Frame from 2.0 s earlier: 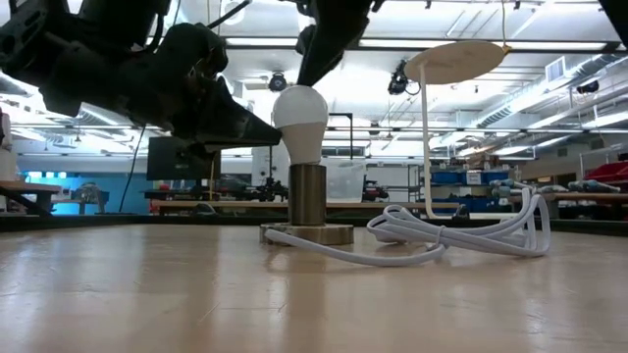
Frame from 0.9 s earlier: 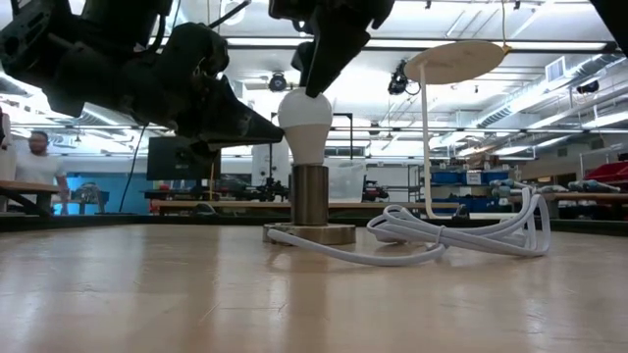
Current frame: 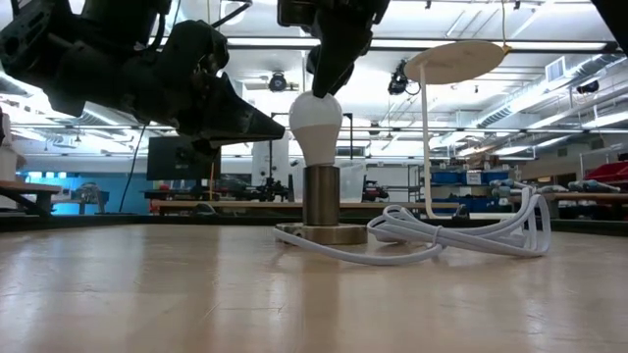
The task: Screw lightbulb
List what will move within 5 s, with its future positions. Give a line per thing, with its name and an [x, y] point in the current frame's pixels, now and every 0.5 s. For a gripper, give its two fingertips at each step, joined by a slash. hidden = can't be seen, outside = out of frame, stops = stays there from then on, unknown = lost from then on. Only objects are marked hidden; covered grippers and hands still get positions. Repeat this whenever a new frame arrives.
robot's right gripper: [319, 98]/[314, 113] [321, 105]/[315, 120] [334, 113]/[322, 129] [337, 112]/[323, 129] [346, 113]/[329, 129] [350, 105]/[332, 117] [358, 95]/[333, 110] [370, 91]/[334, 105] [381, 105]/[349, 108] [378, 88]/[372, 90] [349, 76]/[348, 77]

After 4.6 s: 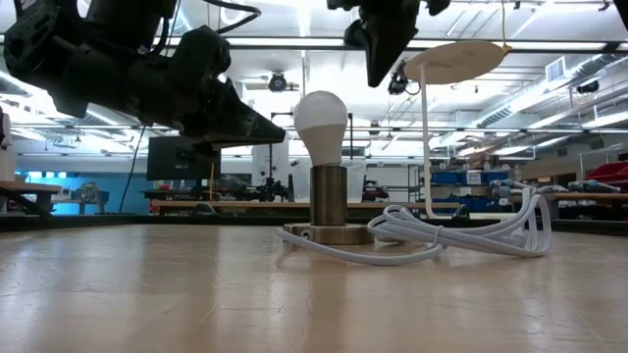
white light bulb: [321, 128] [325, 128] [329, 128] [334, 128] [341, 129] [342, 131] [343, 132] [346, 134] [352, 135] [363, 136] [361, 182]
metal lamp socket base: [329, 209] [333, 209] [337, 209] [341, 209] [348, 209] [351, 209] [352, 209] [357, 210] [366, 210] [377, 210] [419, 210]
bundled white power cord: [442, 233] [442, 233] [443, 233] [445, 233] [448, 232] [449, 232] [450, 232] [452, 232] [456, 231] [461, 231] [490, 229]
robot's left gripper: [283, 135]/[283, 134] [286, 133]/[287, 133] [300, 131]/[300, 130] [305, 121]/[305, 121] [309, 114]/[310, 114] [312, 112]/[312, 112] [309, 117]/[309, 116] [318, 168]/[318, 168] [334, 206]/[334, 206] [328, 210]/[329, 210] [351, 171]/[351, 171]
robot's right gripper: [375, 85]/[373, 86] [344, 78]/[343, 79] [339, 76]/[331, 83] [341, 65]/[329, 82] [335, 83]/[325, 106] [344, 101]/[331, 120] [341, 108]/[332, 122] [338, 106]/[332, 119] [342, 107]/[335, 120] [357, 104]/[350, 115] [359, 120]/[352, 129]

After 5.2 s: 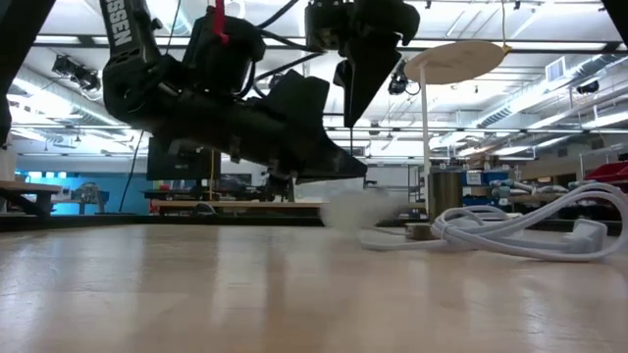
white light bulb: [357, 212] [339, 214] [369, 215] [403, 215] [417, 215] [419, 215] [397, 214] [356, 214] [315, 214] [306, 214] [297, 212]
robot's left gripper: [364, 170]/[364, 169] [318, 149]/[318, 149] [280, 138]/[280, 138] [279, 142]/[279, 142] [278, 146]/[278, 146] [277, 155]/[277, 155] [283, 185]/[283, 185] [297, 190]/[297, 190] [280, 220]/[285, 217] [287, 216]/[289, 215] [277, 202]/[277, 201]
robot's right gripper: [356, 118]/[348, 127] [365, 105]/[356, 115] [376, 142]/[372, 149] [380, 162]/[382, 165] [423, 186]/[408, 180] [436, 194]/[415, 190] [456, 211]/[450, 210] [400, 201]/[401, 201] [343, 180]/[345, 183] [327, 148]/[329, 163] [317, 209]/[308, 203]

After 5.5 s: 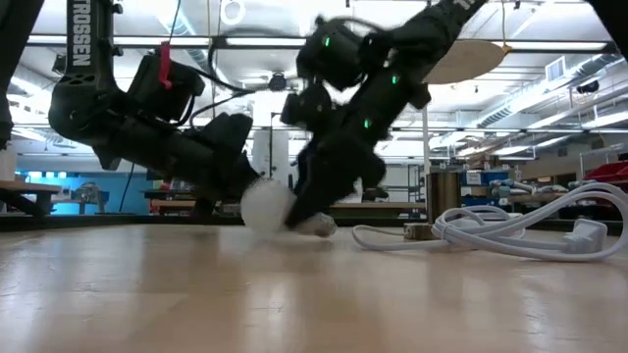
white light bulb: [283, 209] [317, 129] [359, 97] [355, 34] [370, 41] [384, 46] [424, 119] [434, 140] [398, 144] [345, 142] [320, 146]
metal lamp socket base: [444, 210] [444, 210] [444, 210] [444, 210] [444, 210] [444, 210] [444, 210] [444, 210] [402, 210] [348, 210] [321, 210]
robot's left gripper: [279, 197]/[279, 197] [277, 155]/[277, 155] [296, 107]/[297, 107] [340, 50]/[340, 39] [346, 30]/[344, 14] [345, 45]/[343, 30] [339, 59]/[338, 45] [340, 63]/[339, 49] [318, 60]/[316, 46] [288, 59]/[286, 46] [288, 59]/[286, 46]
robot's right gripper: [288, 223]/[283, 216] [310, 104]/[310, 108] [365, 99]/[366, 106] [357, 30]/[357, 45] [362, 55]/[361, 71] [379, 61]/[378, 72] [426, 134]/[424, 142] [437, 158]/[436, 164] [405, 161]/[406, 165] [351, 164]/[354, 166] [317, 169]/[320, 172]

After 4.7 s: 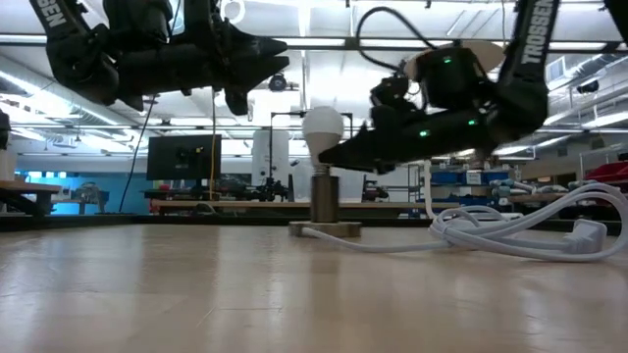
robot's left gripper: [288, 59]/[286, 46] [289, 63]/[288, 51] [289, 87]/[290, 76] [293, 77]/[294, 67] stops
robot's right gripper: [320, 158]/[324, 161] [317, 171]/[320, 173] [317, 172]/[322, 176] [317, 171]/[323, 176] [316, 171]/[323, 176] [316, 172]/[326, 177] [315, 171]/[328, 177] [315, 171]/[330, 176] [304, 168]/[318, 173] [305, 173]/[321, 174] [309, 171]/[326, 171]

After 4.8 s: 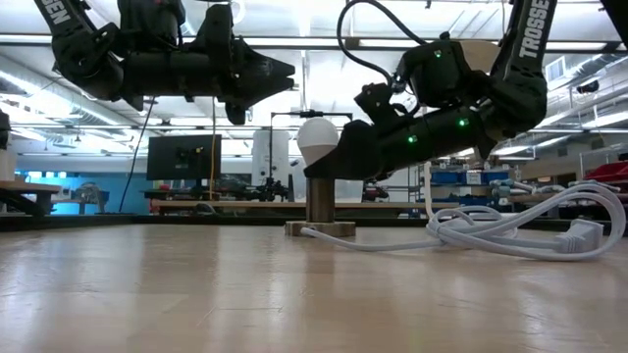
robot's left gripper: [293, 80]/[294, 69] [293, 80]/[294, 69] [293, 79]/[294, 68] [293, 81]/[293, 71] [291, 86]/[292, 78] [289, 102]/[290, 96] [287, 112]/[289, 106] stops
robot's right gripper: [306, 173]/[323, 174] [322, 165]/[336, 162] [343, 111]/[350, 113] [334, 53]/[337, 64] [314, 65]/[318, 77] [314, 102]/[311, 112] [315, 110]/[308, 121] [320, 125]/[312, 134] [319, 125]/[311, 135] [319, 124]/[313, 135] [323, 128]/[320, 135]

